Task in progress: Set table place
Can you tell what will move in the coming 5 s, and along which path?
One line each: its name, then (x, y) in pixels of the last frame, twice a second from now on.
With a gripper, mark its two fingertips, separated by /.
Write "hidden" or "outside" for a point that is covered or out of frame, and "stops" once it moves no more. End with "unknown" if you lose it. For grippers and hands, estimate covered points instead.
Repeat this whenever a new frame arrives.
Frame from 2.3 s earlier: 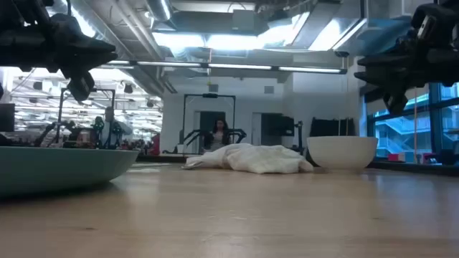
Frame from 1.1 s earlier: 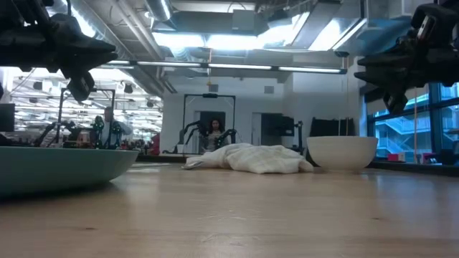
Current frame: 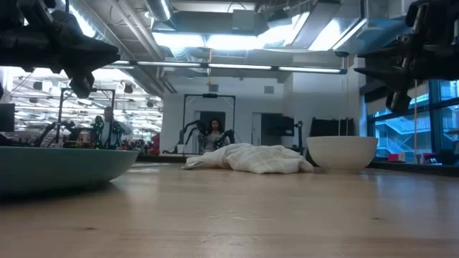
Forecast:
green plate: (59, 171) (59, 171) (59, 171) (59, 171) (59, 171) (59, 171) (59, 171) (59, 171) (90, 123) (186, 26) (225, 125)
robot's left gripper: (120, 57)/(118, 52) outside outside outside (69, 80)/(68, 77) (55, 135)/(53, 134) (50, 154)/(47, 153) (50, 154)/(50, 154) (105, 100)/(105, 100) (179, 58)/(179, 58) (210, 106)/(210, 106)
robot's right gripper: (361, 49)/(358, 62) outside outside outside outside outside outside outside outside outside outside

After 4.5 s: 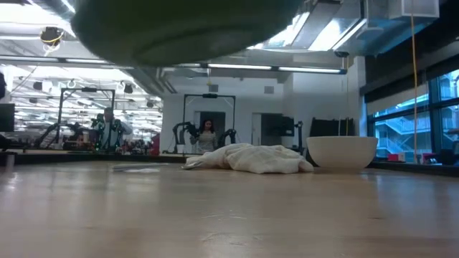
green plate: (186, 26) (225, 125) (212, 166) (220, 166) (227, 167) (229, 168) stops
white ribbed bowl: (342, 153) (342, 153) (342, 153) (342, 153) (342, 153) (342, 153) (342, 153) (342, 153) (343, 153) (343, 153) (327, 123)
robot's left gripper: (179, 58)/(179, 58) (210, 106)/(210, 106) (206, 138)/(206, 138) (210, 142)/(210, 142) (210, 142)/(210, 142) (214, 142)/(215, 141) (219, 139)/(220, 138) (246, 110)/(248, 107) (270, 72)/(271, 68) (275, 61)/(277, 57) (255, 19)/(255, 19)
robot's right gripper: outside outside outside outside outside (311, 73)/(315, 83) (331, 103)/(335, 105) (333, 109)/(338, 112) (342, 138)/(346, 140) (341, 145)/(344, 145) (337, 134)/(337, 134)

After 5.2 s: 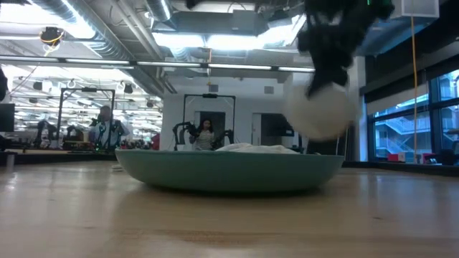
white ribbed bowl: (321, 111) (260, 40) (247, 82) (249, 126) (244, 126) (239, 127) (232, 129) (228, 132) stops
robot's left gripper: outside outside outside outside outside outside outside outside outside (165, 11)/(166, 10) (149, 52)/(149, 52)
robot's right gripper: (306, 86)/(306, 87) (272, 3)/(272, 3) (274, 81)/(273, 81) (296, 122)/(295, 122) (270, 109)/(269, 109) (278, 111)/(277, 111) (272, 135)/(271, 135) (270, 115)/(258, 113) (268, 30)/(258, 36) outside (365, 1)/(370, 11)

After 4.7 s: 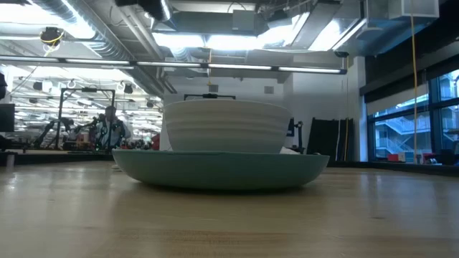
robot's left gripper: (160, 22)/(161, 22) (142, 64)/(142, 64) (148, 83)/(149, 81) (142, 119)/(144, 117) (142, 125)/(144, 123) (142, 121)/(144, 118) (150, 119)/(152, 115) stops
robot's right gripper: outside (410, 6)/(414, 15) outside outside outside outside outside outside outside outside outside

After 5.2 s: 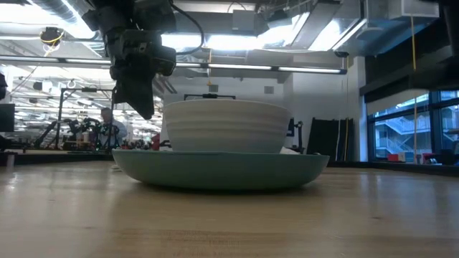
red-handled fork: hidden hidden hidden hidden hidden hidden hidden (412, 132) (336, 28) (291, 18) (273, 20)
robot's left gripper: (150, 118)/(151, 114) (150, 118)/(152, 114) (150, 118)/(151, 114) (150, 118)/(151, 114) (150, 118)/(151, 114) (150, 118)/(152, 114) (150, 118)/(151, 114) (171, 61)/(172, 56) outside outside outside

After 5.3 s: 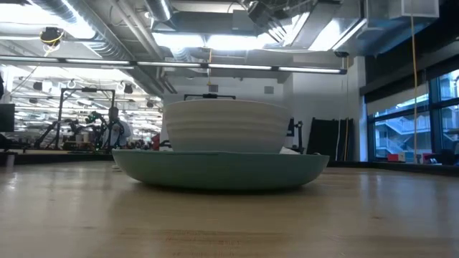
red-handled fork: (265, 19) (263, 19) (255, 17) (254, 17) (253, 17) (253, 17) (251, 17) (238, 19) (186, 36) (133, 76) (112, 102)
robot's left gripper: outside outside outside outside outside outside outside outside (166, 9)/(165, 8) (114, 50)/(113, 50) (94, 75)/(93, 76)

